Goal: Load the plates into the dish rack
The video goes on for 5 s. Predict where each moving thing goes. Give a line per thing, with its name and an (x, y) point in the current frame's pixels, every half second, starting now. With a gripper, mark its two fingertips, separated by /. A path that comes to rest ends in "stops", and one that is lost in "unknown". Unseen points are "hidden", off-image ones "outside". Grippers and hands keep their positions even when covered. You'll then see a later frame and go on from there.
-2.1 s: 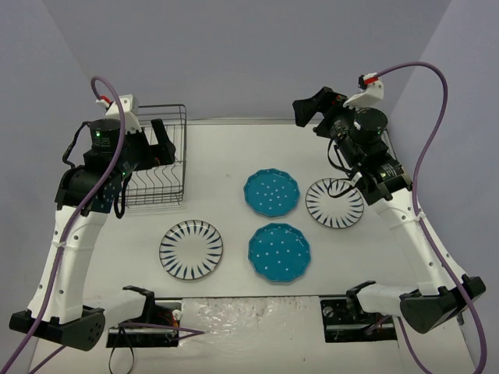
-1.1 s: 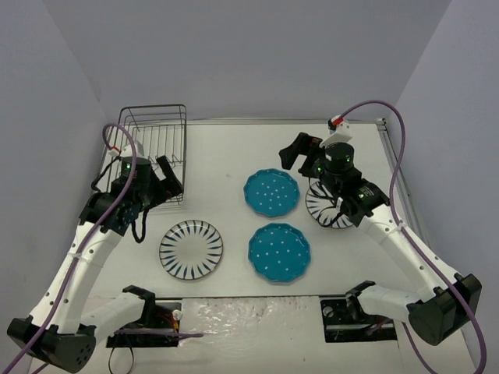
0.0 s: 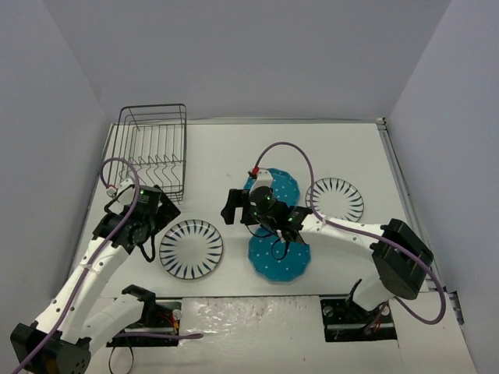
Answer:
white plate with dark blue stripes: (191, 249) (191, 249) (191, 249) (193, 248) (201, 242) (209, 236) (216, 230) (220, 228) stops
robot's left gripper: (149, 231)/(173, 211) (150, 233)/(173, 213) (151, 240)/(173, 219) (151, 239)/(174, 219) (152, 239)/(174, 219) (155, 237)/(177, 216) (167, 240)/(189, 221) (180, 244)/(199, 226) (191, 245)/(205, 227) (190, 248)/(205, 229) (200, 255)/(212, 233)
robot's right gripper: (222, 213)/(248, 211) (208, 234)/(231, 230) (212, 241)/(229, 238) (214, 243)/(222, 242) (216, 243)/(219, 243) (232, 226)/(235, 226) (241, 218)/(244, 219) (244, 214)/(247, 215) stops

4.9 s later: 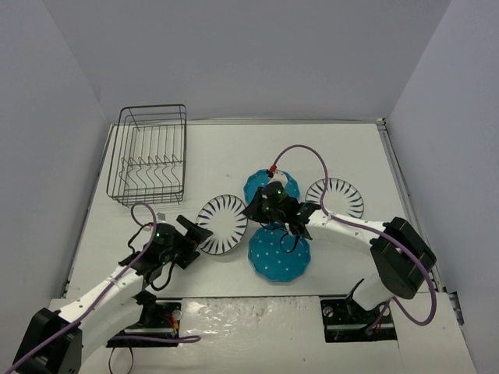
white plate with dark blue stripes: (221, 224) (219, 224) (218, 227) (218, 227) (220, 226) (223, 228) (226, 230) (230, 228) (234, 223) (232, 220) (231, 218)
robot's left gripper: (197, 252)/(210, 231) (209, 261)/(218, 239) (211, 258)/(216, 236) (211, 252)/(214, 234) (216, 247)/(218, 233) (212, 246)/(215, 235) (212, 241)/(214, 236) (213, 235)/(216, 231) (218, 224)/(221, 222) (216, 219)/(219, 218) (213, 215)/(216, 214)
robot's right gripper: (244, 212)/(247, 212) (242, 211)/(245, 212) (241, 214)/(244, 214) (241, 214)/(243, 215) (245, 216)/(248, 217) (248, 227)/(251, 228) (252, 235)/(255, 236) (254, 240)/(257, 241) (257, 241)/(260, 241) (254, 237)/(258, 237) (240, 231)/(255, 231)

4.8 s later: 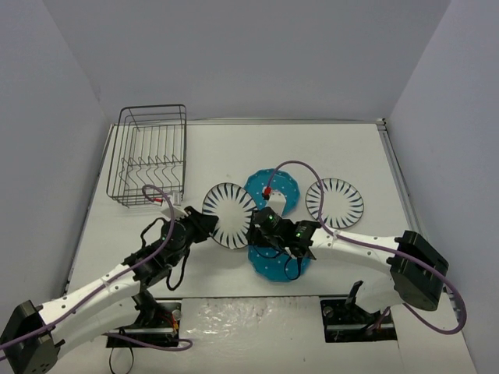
white plate with dark blue stripes: (230, 216) (234, 222) (223, 205) (198, 168) (166, 142) (143, 140) (126, 139) (119, 143) (120, 147) (124, 150) (131, 154)
robot's left gripper: (214, 217)/(217, 216) (215, 219)/(218, 218) (210, 215)/(214, 214) (177, 169)/(181, 167) (154, 141)/(157, 139) (134, 140)/(137, 138) (107, 139)/(110, 137) (100, 141)/(103, 139) (100, 145)/(104, 144) (107, 147)/(111, 145) (115, 150)/(119, 149)
robot's right gripper: (247, 235)/(256, 236) (235, 223)/(252, 224) (246, 214)/(264, 215) (267, 196)/(286, 200) (271, 199)/(290, 202) (270, 201)/(289, 204) (268, 204)/(287, 206) (263, 207)/(282, 208) (261, 208)/(279, 209) stops

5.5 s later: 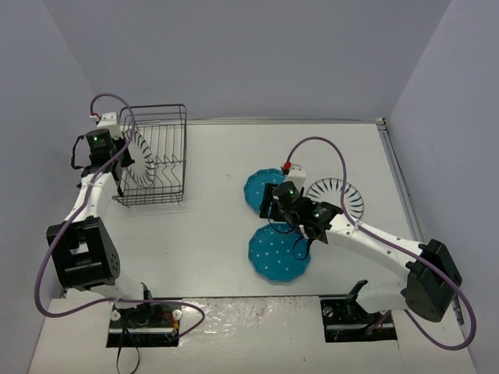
robot's left gripper: (124, 154)/(128, 153) (129, 156)/(133, 156) (119, 154)/(132, 152) (107, 151)/(126, 148) (78, 136)/(102, 130) (143, 143)/(166, 137) (208, 165)/(228, 164) (220, 168)/(240, 168) (224, 171)/(243, 170) (226, 171)/(245, 171) (229, 173)/(248, 174)
robot's right gripper: (261, 207)/(279, 208) (261, 207)/(280, 208) (262, 208)/(280, 209) (262, 208)/(280, 209) (265, 205)/(284, 207) (330, 185)/(346, 196) (354, 201)/(369, 215) (353, 219)/(366, 234) (348, 218)/(358, 232) (349, 218)/(355, 228) (349, 221)/(352, 226)

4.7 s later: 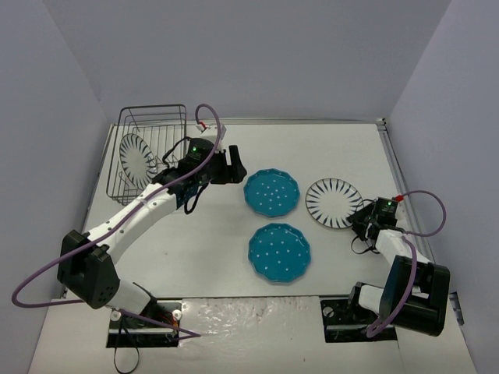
robot's left gripper: (227, 172)/(246, 172) (230, 175)/(250, 175) (248, 182)/(265, 182) (284, 202)/(300, 200) (313, 217)/(325, 209) (318, 221)/(327, 208) (320, 220)/(327, 203) (315, 228)/(322, 208) (324, 226)/(331, 207) (327, 222)/(335, 203) (328, 229)/(336, 210)
robot's right gripper: (349, 219)/(354, 227) (349, 222)/(350, 224) (350, 220)/(351, 222) (356, 214)/(357, 217) stops

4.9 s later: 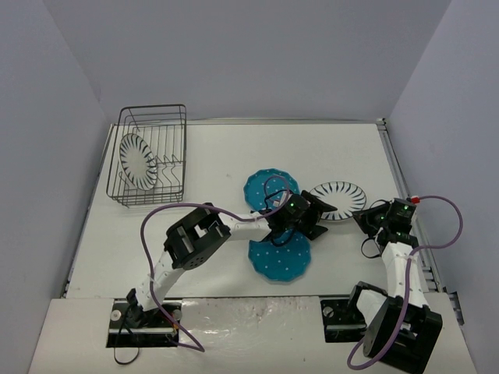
white plate with dark blue stripes: (337, 201) (336, 202) (336, 202) (338, 201) (337, 203) (334, 203) (329, 193) (319, 173) (264, 135) (197, 136) (155, 147)
robot's left gripper: (327, 229)/(336, 210) (329, 227)/(337, 210) (331, 224)/(336, 212) (334, 215)/(336, 212) (334, 217)/(336, 214) (328, 216)/(330, 213) (317, 204)/(321, 203) (312, 183)/(315, 182) (253, 145)/(258, 144) (178, 143)/(183, 142) (142, 158)/(146, 156)
robot's right gripper: (354, 212)/(355, 215) (353, 214)/(354, 217) (353, 214)/(354, 217) (354, 216)/(355, 219) (352, 211)/(356, 222) (355, 199)/(362, 215) (356, 198)/(363, 213) (356, 198)/(363, 213) (357, 199)/(365, 214) (353, 204)/(363, 219) (348, 203)/(359, 216)

